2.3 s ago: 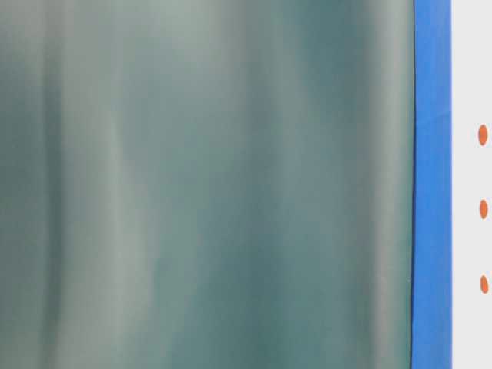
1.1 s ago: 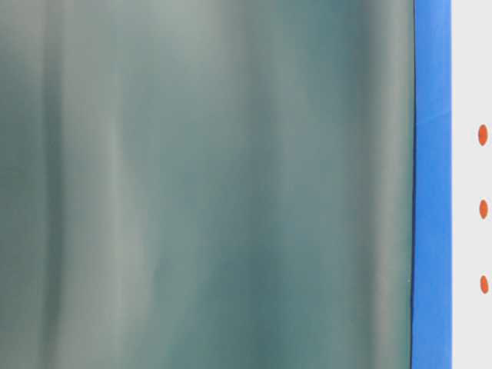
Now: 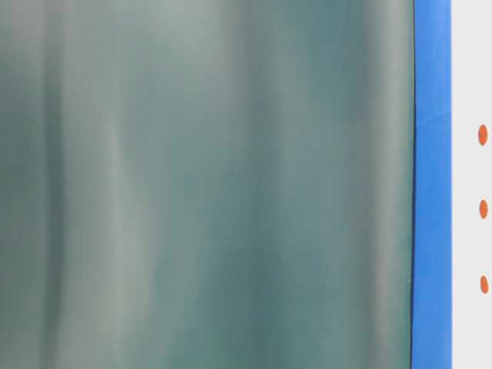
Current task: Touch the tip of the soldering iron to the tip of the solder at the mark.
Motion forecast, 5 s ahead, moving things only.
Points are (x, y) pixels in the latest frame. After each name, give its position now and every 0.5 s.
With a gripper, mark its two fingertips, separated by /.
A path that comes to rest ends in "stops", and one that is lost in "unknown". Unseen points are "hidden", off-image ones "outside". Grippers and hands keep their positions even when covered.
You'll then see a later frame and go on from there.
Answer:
red-handled soldering iron: hidden hidden hidden hidden hidden (429, 69) (389, 93) (383, 96) (384, 97) (384, 98) (391, 98)
yellow solder wire: hidden hidden hidden hidden hidden (419, 311) (413, 305) (424, 314) (449, 330) (482, 331) (489, 330)
left gripper: outside outside outside outside outside (404, 347)/(411, 358) (399, 340)/(406, 351) (408, 352)/(416, 362) (437, 363)/(445, 367) outside outside
right gripper: outside outside outside outside outside (401, 55)/(409, 42) (393, 59)/(402, 47) (389, 65)/(398, 52) (390, 67)/(399, 54) (391, 67)/(399, 54) (396, 69)/(405, 56)

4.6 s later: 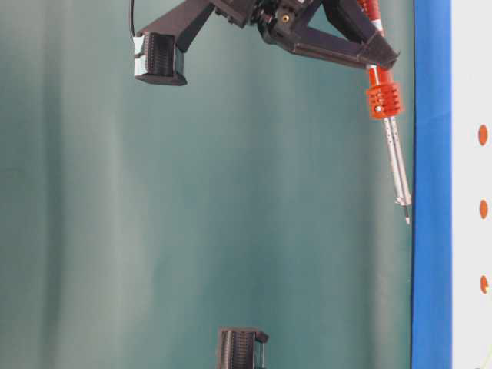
red-handled soldering iron: (384, 98) (392, 98) (400, 98) (417, 127) (439, 149) (448, 158) (448, 158) (448, 158) (448, 158) (448, 158) (441, 151)
yellow solder wire: (490, 331) (489, 330) (489, 329) (489, 328) (489, 326) (489, 325) (489, 325) (489, 325) (485, 327) (464, 338) (436, 346)
right gripper: (391, 68)/(399, 55) (398, 69)/(406, 56) (405, 70)/(413, 58) (422, 104)/(431, 92) (446, 129)/(454, 115) (455, 138)/(464, 125) (455, 138)/(464, 125) (455, 138)/(464, 125) (455, 138)/(464, 125) (455, 138)/(464, 125) (448, 131)/(457, 117)

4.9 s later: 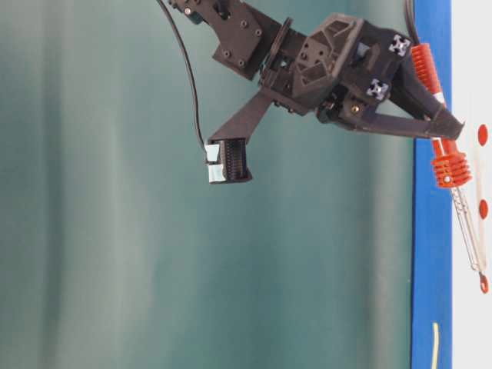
red-handled soldering iron: (448, 158) (412, 119) (408, 110) (404, 101) (401, 92) (427, 91) (451, 89) (458, 90) stops
yellow solder wire: (436, 346) (434, 347) (451, 315) (468, 283) (485, 251) stops
right gripper: (455, 138)/(464, 125) (418, 99)/(426, 86) (414, 87)/(423, 74) (411, 75)/(419, 63) (408, 63)/(416, 51) (433, 59)/(442, 46) (457, 56)/(465, 42) (465, 56)/(474, 42) stops

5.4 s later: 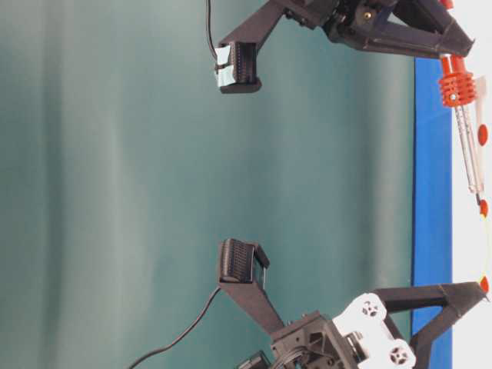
red-handled soldering iron: (458, 90) (458, 90) (458, 90) (458, 90) (436, 80) (397, 53) (393, 48) (404, 48) (424, 47) (468, 45) (467, 42)
yellow solder wire: (487, 249) (487, 249) (479, 252) (451, 260) (426, 269) (427, 269) (408, 254) (420, 253) (439, 257) (443, 261) (444, 261)
left gripper: (478, 283)/(487, 295) (478, 283)/(487, 296) (469, 286)/(477, 298) (438, 295)/(448, 306) (415, 304)/(425, 316) (416, 304)/(426, 317) (415, 248)/(425, 259) (445, 216)/(454, 227) (477, 199)/(485, 211) (481, 204)/(489, 214) (481, 204)/(490, 214)
right gripper: (465, 56)/(474, 42) (465, 56)/(474, 42) (465, 56)/(474, 42) (465, 56)/(474, 42) (441, 34)/(450, 21) outside outside outside outside outside outside

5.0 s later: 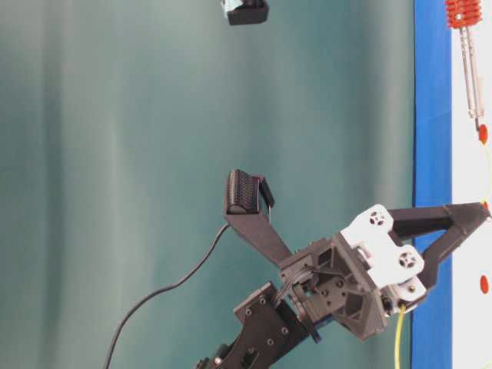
red-handled soldering iron: (467, 42) (467, 42) (467, 42) (467, 42) (467, 42) (467, 42) (467, 42) (467, 42) (463, 42) (396, 46) (337, 43)
yellow solder wire: (444, 261) (444, 261) (443, 261) (443, 259) (443, 259) (443, 259) (441, 261) (421, 260) (392, 256) (388, 282) (397, 313)
left gripper: (481, 204)/(490, 214) (482, 204)/(490, 214) (482, 203)/(490, 214) (481, 202)/(489, 213) (481, 201)/(489, 212) (481, 201)/(489, 212) (478, 204)/(486, 215) (442, 227)/(451, 238) (383, 282)/(392, 294) (377, 320)/(386, 333) outside

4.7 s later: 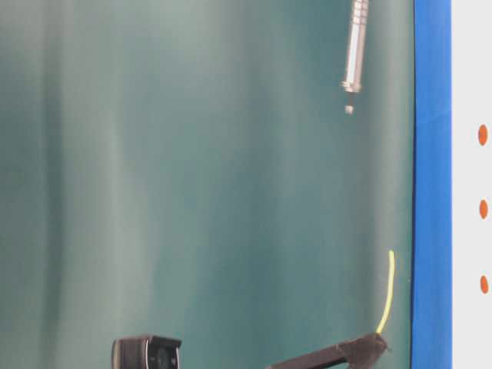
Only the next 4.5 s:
red-handled soldering iron: (355, 49) (325, 39) (307, 32) hidden hidden hidden hidden hidden hidden hidden
yellow solder wire: (389, 294) (402, 325) (409, 344) hidden hidden hidden hidden hidden hidden hidden

